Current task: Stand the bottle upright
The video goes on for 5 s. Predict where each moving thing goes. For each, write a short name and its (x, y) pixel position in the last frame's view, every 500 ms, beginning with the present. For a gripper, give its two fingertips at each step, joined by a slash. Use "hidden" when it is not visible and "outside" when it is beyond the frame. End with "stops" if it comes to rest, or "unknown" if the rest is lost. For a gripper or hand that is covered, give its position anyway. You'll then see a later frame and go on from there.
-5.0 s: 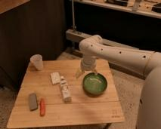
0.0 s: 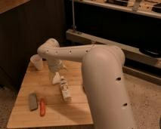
robot's right gripper: (66, 72)/(52, 81) (65, 73)/(51, 83) (63, 74)/(50, 84) (62, 74)/(49, 85) (61, 75)/(48, 86) (61, 76)/(48, 87) (60, 76)/(47, 87) (59, 77)/(47, 88) (59, 77)/(46, 89) stops

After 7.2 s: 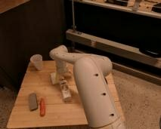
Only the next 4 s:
white labelled bottle: (65, 90) (66, 90) (68, 91) stops
robot's right gripper: (70, 76)/(57, 83) (73, 78)/(60, 84) (75, 78)/(62, 84) (73, 73)/(59, 80) (74, 76)/(60, 81) (74, 78)/(59, 82) (76, 79)/(61, 82) (77, 81)/(62, 83) (77, 81)/(62, 83)

